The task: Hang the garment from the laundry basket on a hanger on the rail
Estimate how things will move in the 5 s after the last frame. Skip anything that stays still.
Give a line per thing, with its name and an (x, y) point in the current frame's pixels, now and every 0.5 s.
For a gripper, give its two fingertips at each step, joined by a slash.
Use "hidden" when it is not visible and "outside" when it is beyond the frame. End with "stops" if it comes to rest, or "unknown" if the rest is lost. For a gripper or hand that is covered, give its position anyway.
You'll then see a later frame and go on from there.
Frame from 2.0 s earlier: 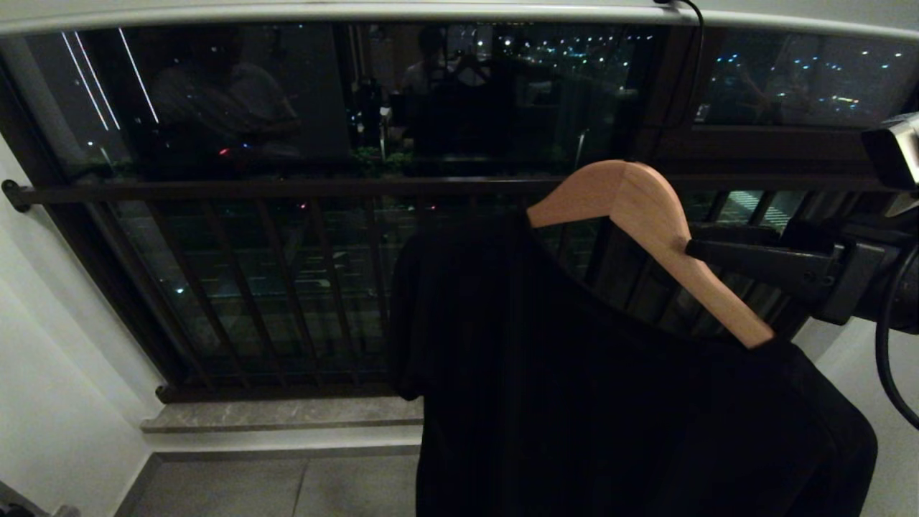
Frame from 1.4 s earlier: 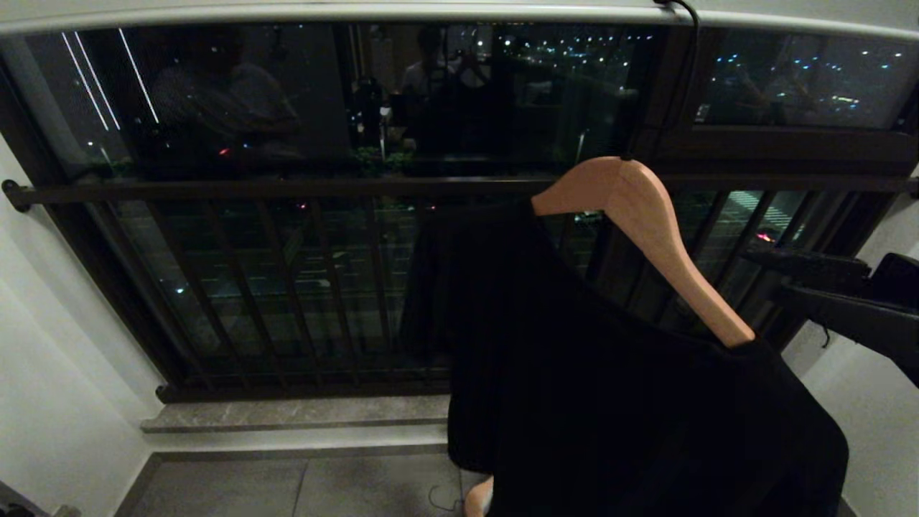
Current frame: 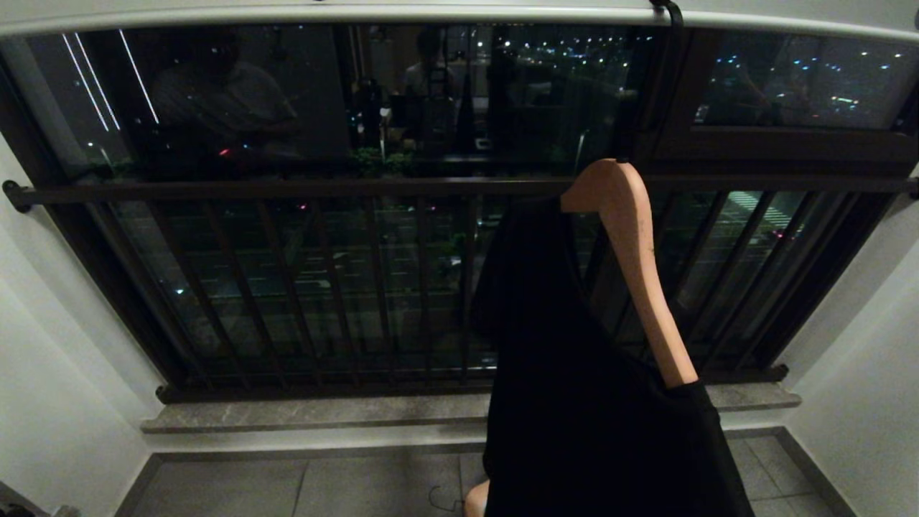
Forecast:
black T-shirt on wooden hanger: (597, 373) (589, 373) (596, 373) (582, 373) (570, 373) (576, 373) (574, 373) (571, 373) (570, 373) (574, 373) (561, 373)

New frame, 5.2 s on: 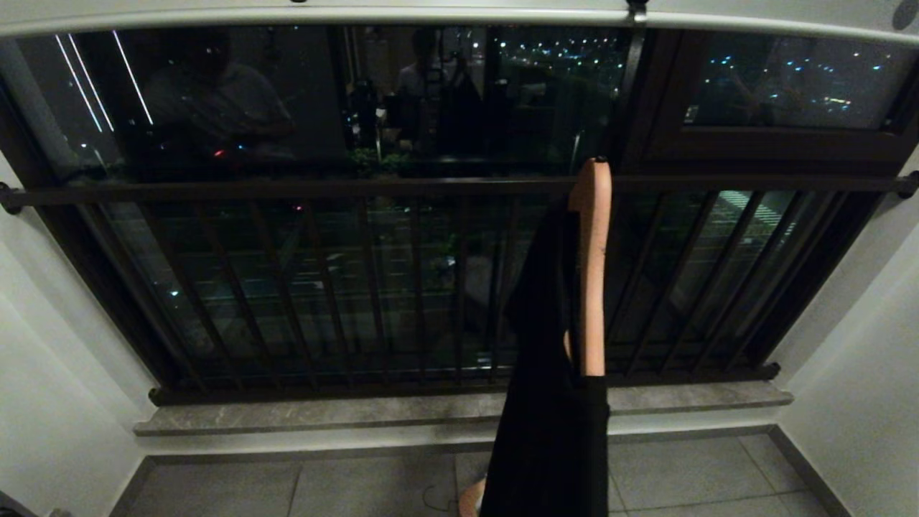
black T-shirt on wooden hanger: (554, 373) (453, 373) (355, 373) (287, 374) (281, 373) (280, 365) (271, 352) (253, 335) (230, 313) (200, 281) (181, 260)
white T-shirt on wooden hanger: (526, 508) (493, 508) (456, 507) (431, 506) (429, 505) (429, 503) (430, 501) (431, 498) (432, 494) (433, 487) (435, 478)

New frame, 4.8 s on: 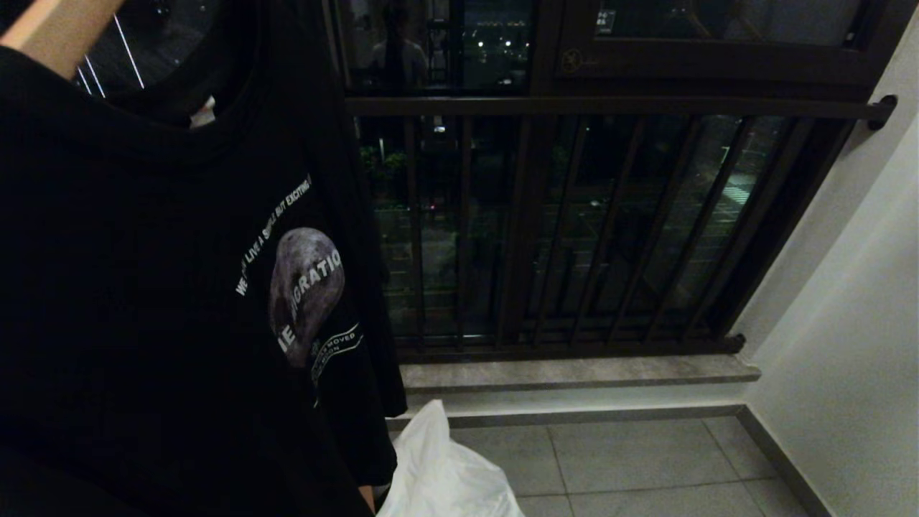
black T-shirt on wooden hanger: (184, 266) (176, 251) (173, 242) stops
white T-shirt on wooden hanger: (434, 483) (436, 472) (437, 461) (438, 453) (438, 451) stops

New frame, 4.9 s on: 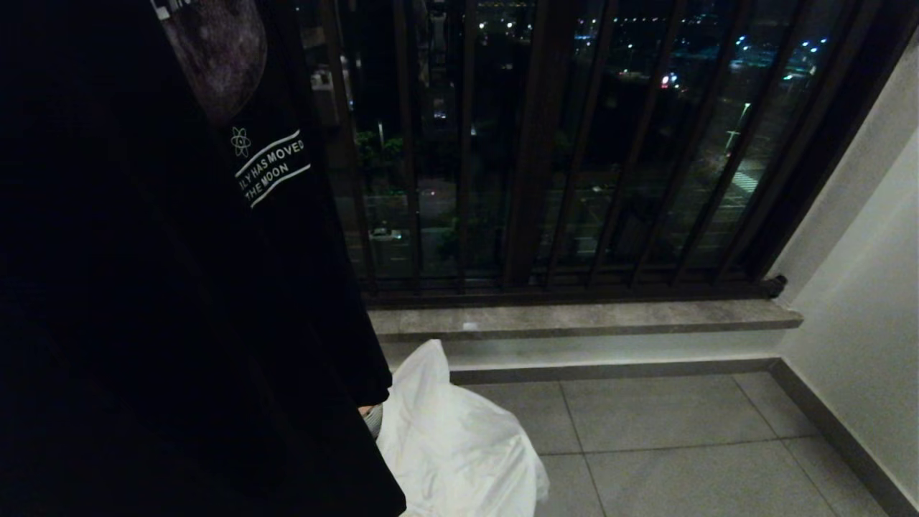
black T-shirt on wooden hanger: (171, 237) (164, 237) (155, 240) (147, 243) stops
white T-shirt on wooden hanger: (439, 447) (439, 437) (439, 427) (440, 417) (440, 412) (440, 411) (439, 411) (439, 411) (441, 411) (439, 412) (425, 410)
left gripper: outside outside (316, 402)/(362, 402) (316, 396)/(361, 396) (316, 393)/(358, 391) (315, 394)/(353, 393) (318, 399)/(347, 398) (327, 401)/(343, 400) (331, 398)/(343, 398) (332, 389)/(344, 389) (317, 366)/(329, 368)

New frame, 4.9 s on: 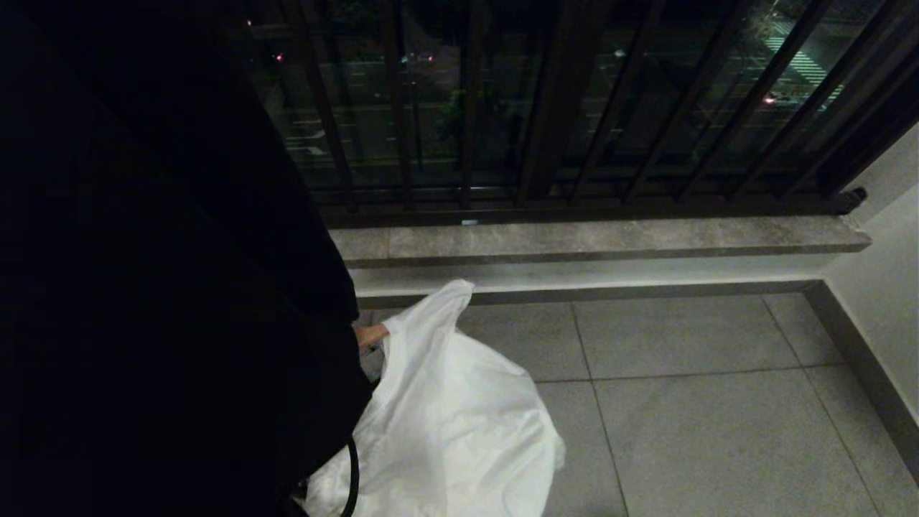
black T-shirt on wooden hanger: (151, 244) (124, 231) (72, 223) (18, 216) (17, 222) (19, 230) (22, 237) (60, 251) (200, 247) (353, 244) (481, 247)
white T-shirt on wooden hanger: (432, 412) (407, 405) (359, 382) (309, 358) (293, 354) (279, 351) (266, 349) (280, 356) hidden hidden (289, 408)
left gripper: (329, 378)/(340, 379) (284, 335)/(297, 339) (205, 294)/(225, 297) (123, 253)/(151, 256) (95, 246)/(125, 250) (71, 241)/(102, 247) (47, 237)/(79, 244) (57, 230)/(83, 237) outside outside outside

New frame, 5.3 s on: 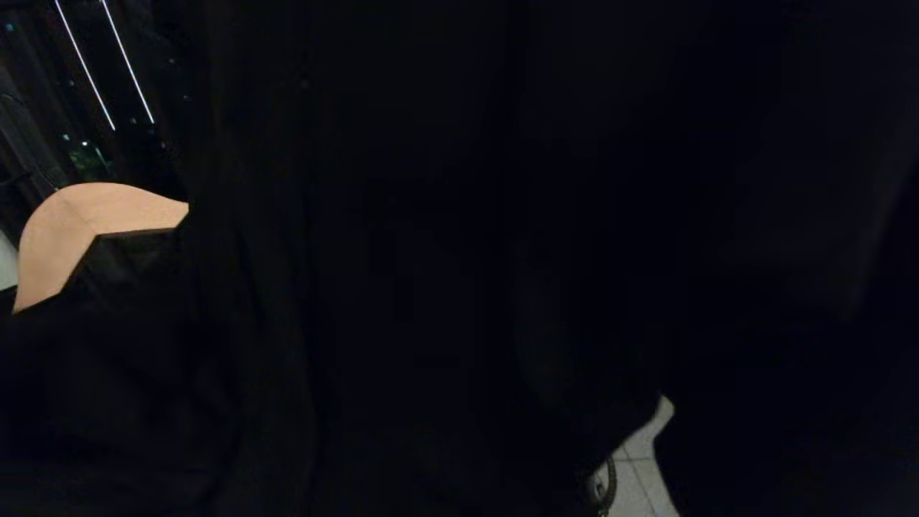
black T-shirt on wooden hanger: (517, 251) (549, 251) (582, 251) (648, 228) (675, 194) (682, 221) (695, 248) (710, 265) (704, 291) (680, 324) (642, 342)
white T-shirt on wooden hanger: (244, 395) (251, 394) (258, 393) (261, 395) (258, 391) (261, 393) (253, 388) (242, 385) (219, 350) (205, 310) (204, 376)
left gripper: (36, 290)/(73, 294) (47, 292)/(84, 299) (57, 293)/(95, 303) (63, 296)/(100, 306) (59, 292)/(96, 302) (64, 294)/(102, 304) (61, 287)/(98, 297) (48, 280)/(87, 293) (16, 241)/(54, 250) (1, 168)/(23, 180) (11, 261)/(47, 270)

